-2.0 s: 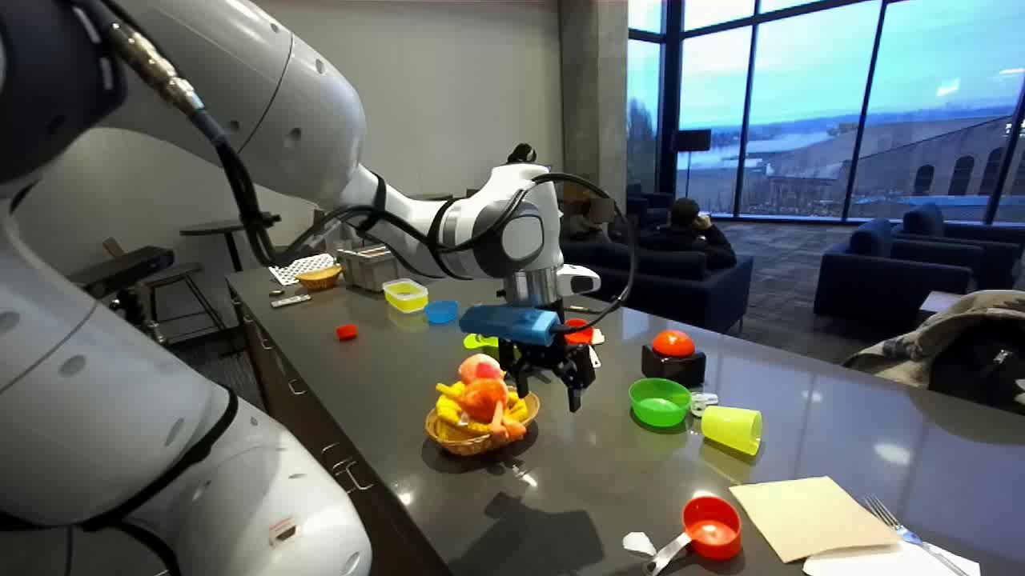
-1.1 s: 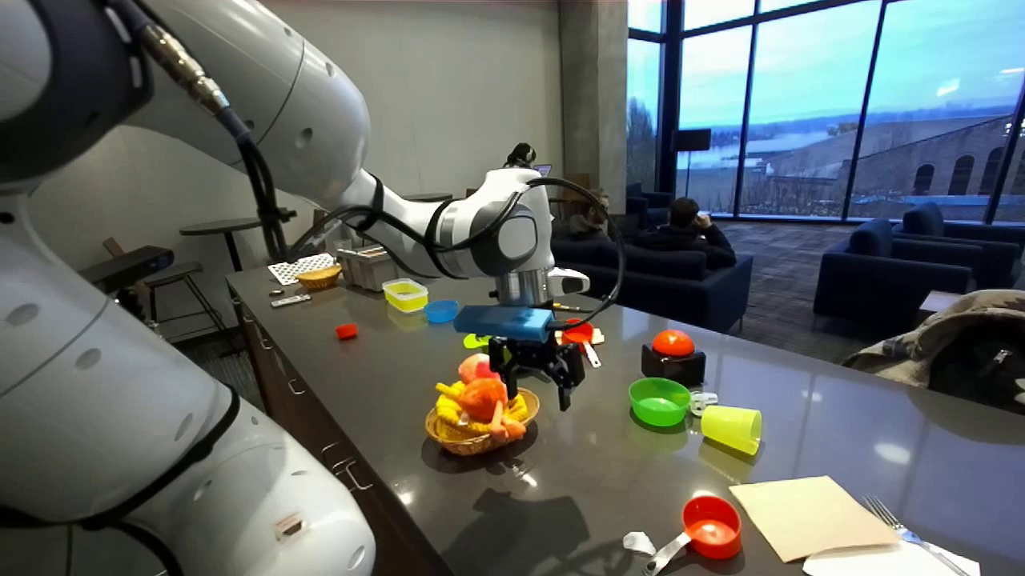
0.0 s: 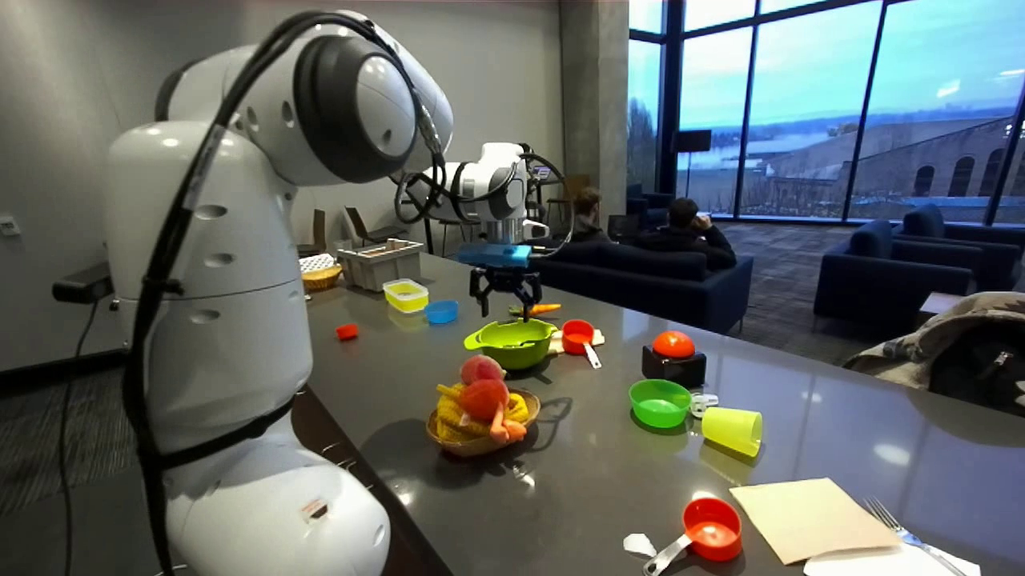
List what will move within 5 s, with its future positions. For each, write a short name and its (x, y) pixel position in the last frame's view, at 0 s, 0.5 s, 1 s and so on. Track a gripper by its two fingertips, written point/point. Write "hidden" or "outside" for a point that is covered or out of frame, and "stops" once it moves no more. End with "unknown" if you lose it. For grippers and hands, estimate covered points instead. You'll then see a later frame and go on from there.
gripper: (524, 320)/(486, 315) (522, 314)/(486, 308) (510, 323)/(474, 316) (469, 341)/(434, 332) (447, 361)/(414, 350) (450, 395)/(417, 382) (454, 397)/(418, 388) (446, 383)/(408, 379) (452, 368)/(415, 364) stops

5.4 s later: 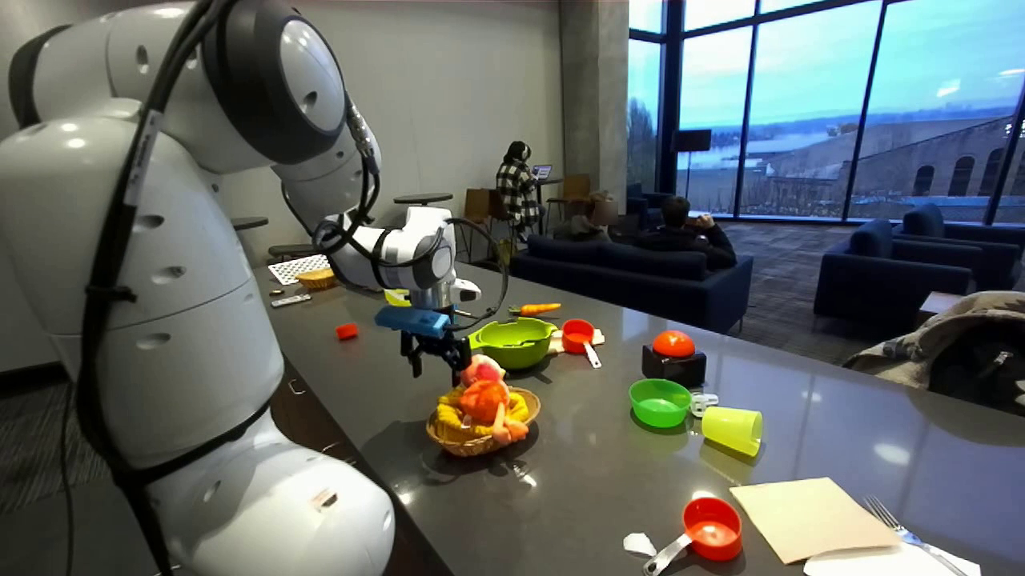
yellow knitted cloth: (477, 414) (477, 414) (477, 414) (477, 414) (476, 416) (472, 417) (466, 411) (461, 401) (456, 390) (457, 374) (451, 366)
orange and pink plush toy: (485, 395) (485, 395) (485, 395) (485, 395) (485, 395) (480, 397) (477, 395) (482, 391) (487, 387) (523, 399) (528, 414)
wicker basket: (482, 422) (482, 422) (482, 422) (482, 422) (482, 422) (477, 422) (472, 421) (468, 418) (463, 416) (459, 408) (458, 409)
gripper: (455, 384)/(419, 375) (456, 391)/(420, 382) (458, 392)/(419, 387) (456, 402)/(417, 397) (448, 407)/(426, 405) (440, 402)/(437, 401) (442, 383)/(440, 382) (447, 370)/(444, 370) (448, 349)/(446, 348) (442, 327)/(440, 327) (437, 318)/(434, 317)

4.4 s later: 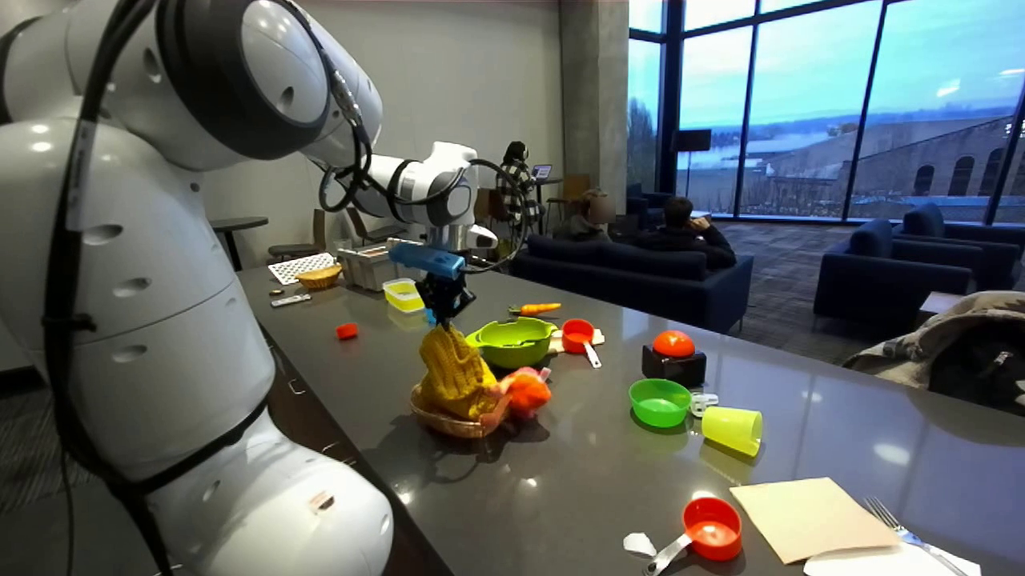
yellow knitted cloth: (458, 376) (453, 368) (445, 360) (461, 369) (471, 385) (472, 413) (472, 440) (471, 458) (475, 461) (476, 467) (476, 469)
gripper: (443, 331)/(441, 330) (438, 319)/(435, 318) (433, 309)/(430, 308) (447, 316)/(445, 315) (474, 338)/(472, 336) (472, 351)/(471, 349) (459, 382)/(458, 379) (454, 401)/(453, 399) (459, 401)/(458, 399) (454, 427)/(450, 417) (456, 421)/(446, 402)

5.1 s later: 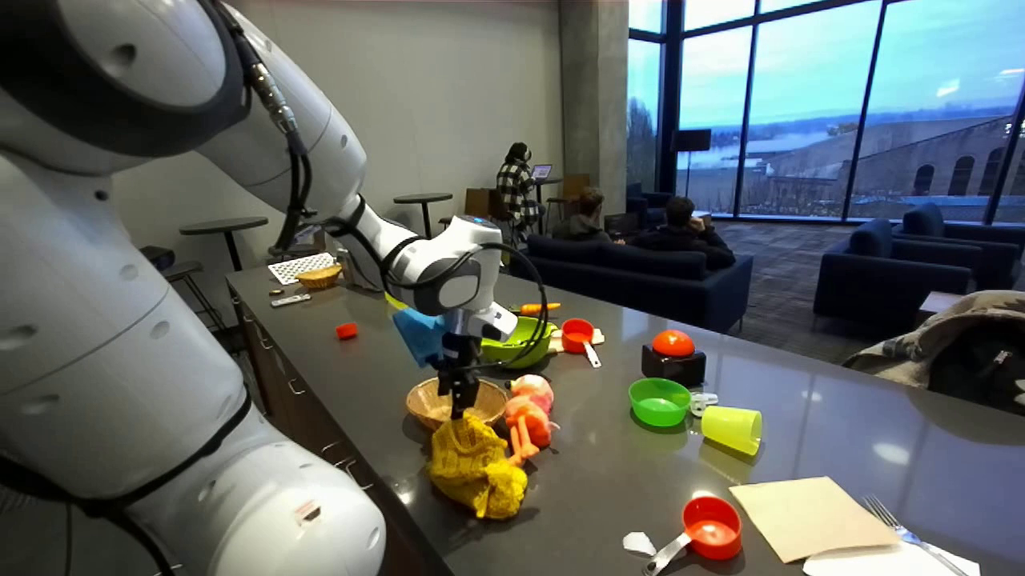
gripper: (456, 418)/(443, 396) (462, 402)/(445, 383) (471, 424)/(458, 401) (469, 467)/(458, 440) (470, 470)/(459, 442) (473, 437)/(458, 412) (465, 445)/(453, 419) (461, 455)/(451, 427) (474, 446)/(462, 417) stops

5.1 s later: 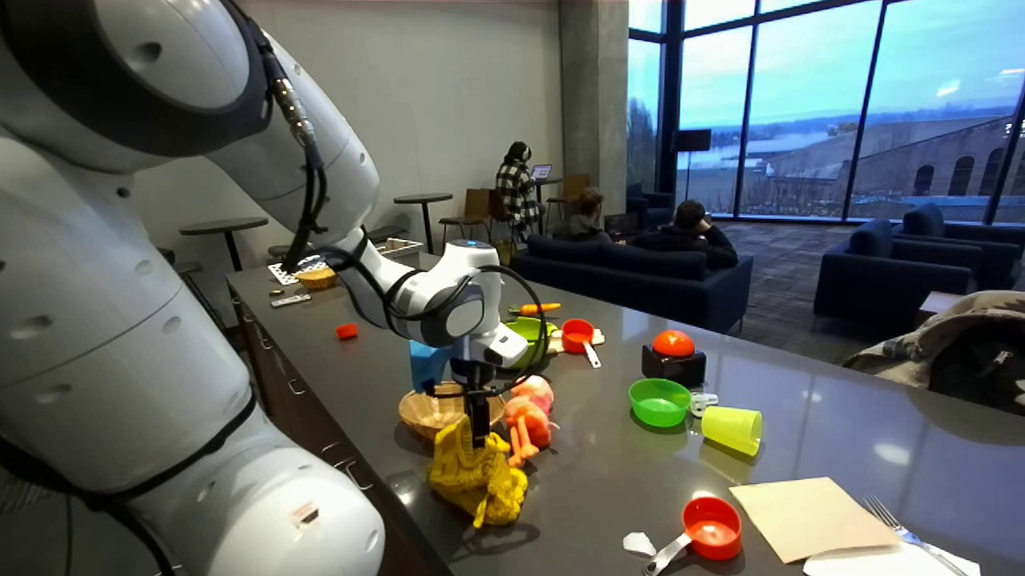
gripper: (478, 444)/(470, 413) (479, 406)/(474, 375) (474, 408)/(478, 374) (465, 418)/(473, 383) (474, 430)/(483, 398) (460, 452)/(478, 423) (454, 459)/(477, 432) (464, 449)/(480, 431) (473, 434)/(475, 432) (472, 442)/(474, 441) (469, 454)/(472, 453)

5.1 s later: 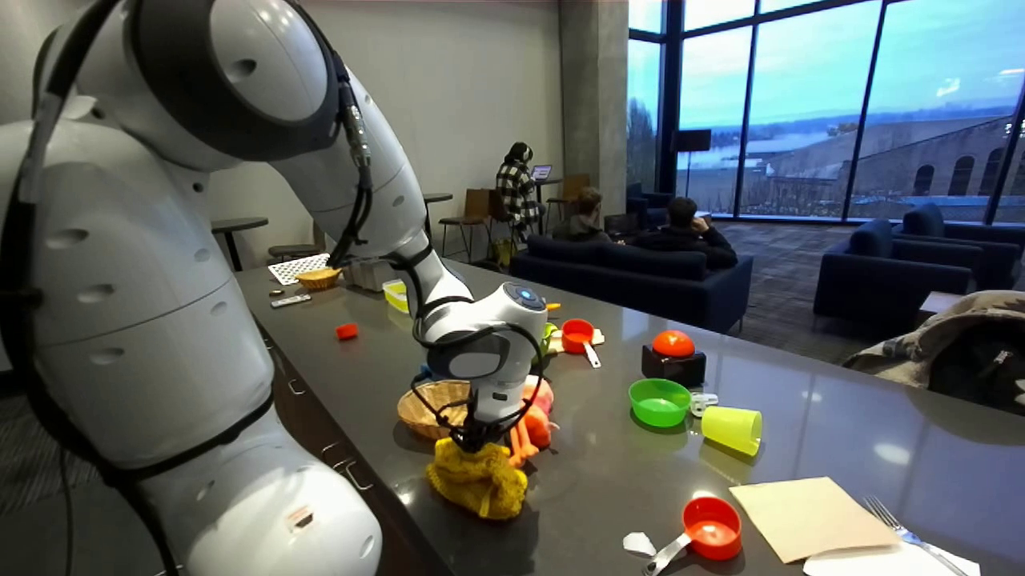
yellow knitted cloth: (476, 478) (484, 484) (493, 490) (497, 492) (494, 492) (483, 488) stops
gripper: (470, 455)/(472, 454) (485, 460)/(488, 458) (502, 467)/(504, 465) (510, 468)/(513, 466) (500, 468)/(515, 454) (468, 466)/(496, 439) (472, 446)/(499, 418) (444, 437)/(476, 413) (425, 431)/(461, 410) (416, 443)/(454, 425) (403, 453)/(443, 439)

